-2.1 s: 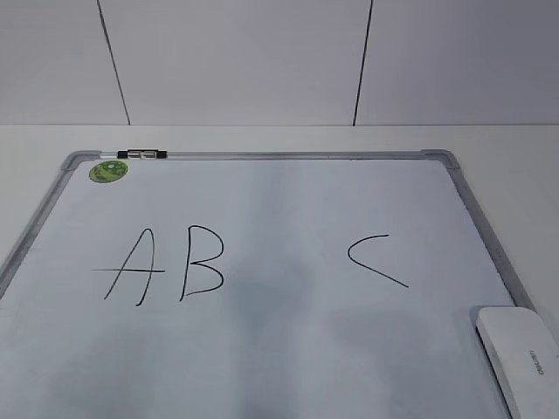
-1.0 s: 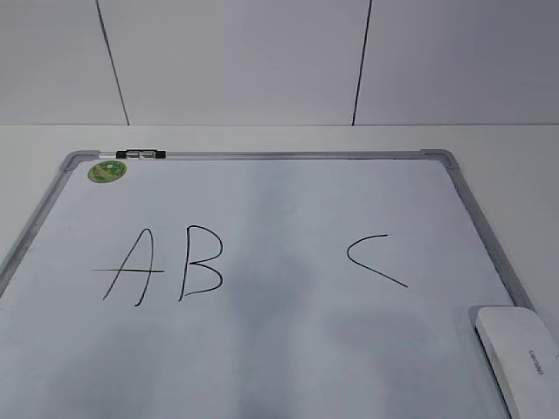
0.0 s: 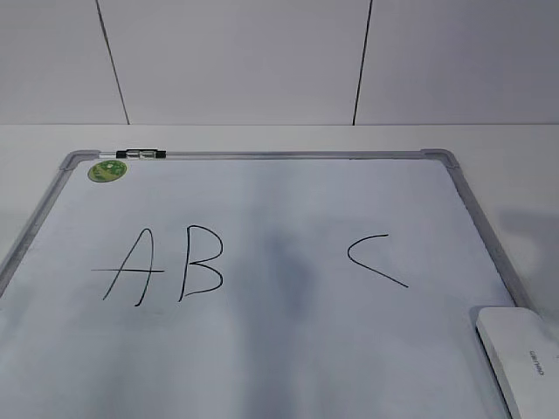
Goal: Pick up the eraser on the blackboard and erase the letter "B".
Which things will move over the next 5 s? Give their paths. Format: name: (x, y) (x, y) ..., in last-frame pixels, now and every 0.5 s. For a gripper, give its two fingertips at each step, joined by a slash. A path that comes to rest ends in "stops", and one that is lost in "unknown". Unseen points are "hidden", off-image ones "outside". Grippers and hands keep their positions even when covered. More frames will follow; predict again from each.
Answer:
left gripper: outside outside (4, 230)/(0, 230) (8, 244)/(0, 245) (18, 253)/(8, 253) (21, 258)/(11, 257) stops

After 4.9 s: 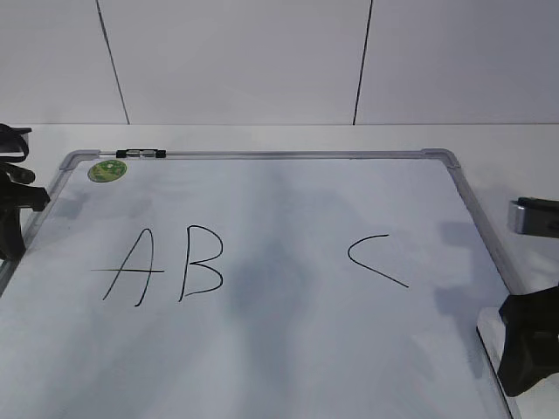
white board eraser: (528, 370) (528, 370) (528, 370) (528, 370) (528, 370) (532, 371) (526, 336) (414, 257) (289, 255) (242, 265) (226, 275)
right gripper: (509, 394)/(557, 390) (499, 360)/(557, 356) (495, 361)/(557, 357) (492, 360)/(557, 354) (492, 372)/(557, 366) (495, 376)/(557, 370) (488, 334)/(557, 320) (372, 248)/(446, 237) (252, 249)/(313, 232) (207, 264)/(262, 241) (191, 276)/(244, 249)

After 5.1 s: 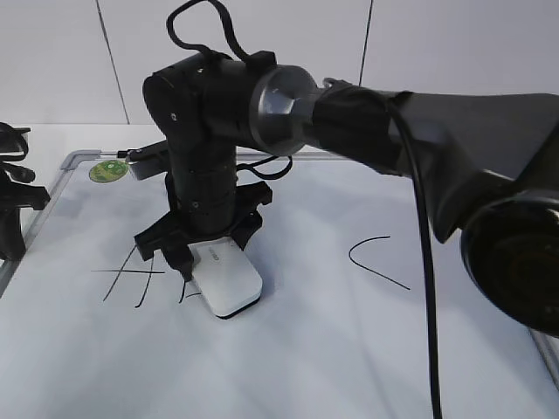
white board eraser: (223, 278) (226, 270) (245, 253) (236, 253) (216, 258) (239, 239) (218, 250) (229, 233) (249, 233) (258, 275) (234, 300)
right gripper: (187, 279)/(240, 251) (190, 271)/(245, 247) (210, 254)/(265, 231) (201, 254)/(255, 229) (180, 260)/(233, 234) (205, 241)/(256, 214) (184, 255)/(233, 224) (192, 236)/(244, 207) (209, 236)/(264, 205) (215, 282)/(273, 241) (191, 306)/(246, 262)

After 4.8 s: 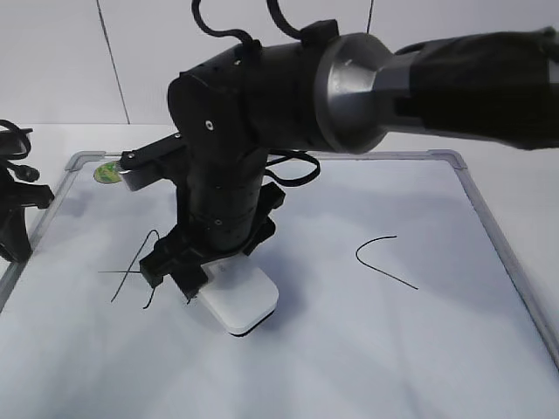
white board eraser: (235, 293) (233, 315) (246, 292) (257, 271) (223, 301) (263, 264) (294, 246) (342, 216) (420, 189) (474, 224) (485, 222)
right gripper: (190, 298)/(247, 255) (191, 322)/(245, 277) (207, 296)/(260, 259) (219, 271)/(273, 242) (185, 306)/(239, 267) (227, 266)/(279, 238) (259, 246)/(312, 223) (306, 214)/(363, 197) (383, 187)/(445, 175) (437, 221)/(501, 215) (448, 218)/(511, 212)

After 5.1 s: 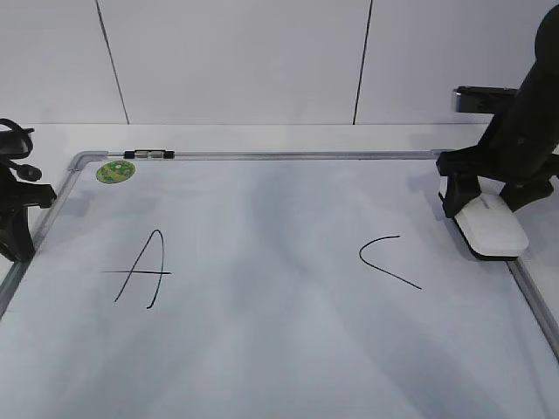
white board eraser: (486, 221) (480, 232) stops
left gripper: (27, 261)/(16, 260) (27, 261)/(16, 260) (27, 261)/(16, 260) (27, 262)/(16, 261) (27, 262)/(12, 262) (29, 251)/(2, 253) (31, 225)/(0, 227) outside outside outside outside
right gripper: (449, 216)/(512, 210) (445, 229)/(507, 223) (446, 231)/(507, 225) (447, 229)/(509, 226) (450, 197)/(506, 197) (454, 177)/(508, 178) (481, 136)/(529, 139) (529, 107)/(557, 110) outside outside outside

